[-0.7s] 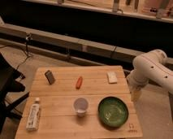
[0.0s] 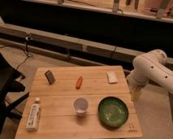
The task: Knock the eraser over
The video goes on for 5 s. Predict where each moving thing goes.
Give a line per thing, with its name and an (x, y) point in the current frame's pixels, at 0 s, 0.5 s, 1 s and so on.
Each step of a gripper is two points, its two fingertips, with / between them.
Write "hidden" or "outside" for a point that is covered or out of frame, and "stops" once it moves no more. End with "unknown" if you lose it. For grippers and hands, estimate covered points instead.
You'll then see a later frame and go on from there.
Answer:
robot's right gripper: (133, 101)/(128, 82) (133, 101)/(128, 82) (133, 101)/(128, 82) (133, 101)/(128, 82) (134, 102)/(128, 82) (134, 102)/(128, 82) (134, 102)/(128, 82) (134, 102)/(128, 82) (134, 102)/(128, 82) (134, 102)/(127, 82) (129, 96)/(121, 77)

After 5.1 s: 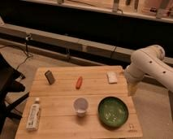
robot's right gripper: (128, 96)/(119, 77) (118, 93)/(108, 75) (106, 90)/(95, 75) (95, 89)/(82, 75) (92, 89)/(80, 75) (96, 89)/(83, 76) (90, 89)/(77, 76) (94, 89)/(80, 76) (88, 89)/(75, 76) (89, 89)/(76, 77) (86, 89)/(73, 77)

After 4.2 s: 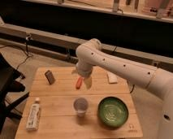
robot's right gripper: (90, 89)/(76, 76) (86, 89)/(72, 77) (89, 90)/(75, 77) (84, 90)/(70, 78) (86, 90)/(72, 78) (84, 90)/(70, 79) (82, 91)/(68, 79) (81, 91)/(67, 80) (80, 91)/(66, 80) (77, 90)/(66, 82) (72, 88)/(65, 84)

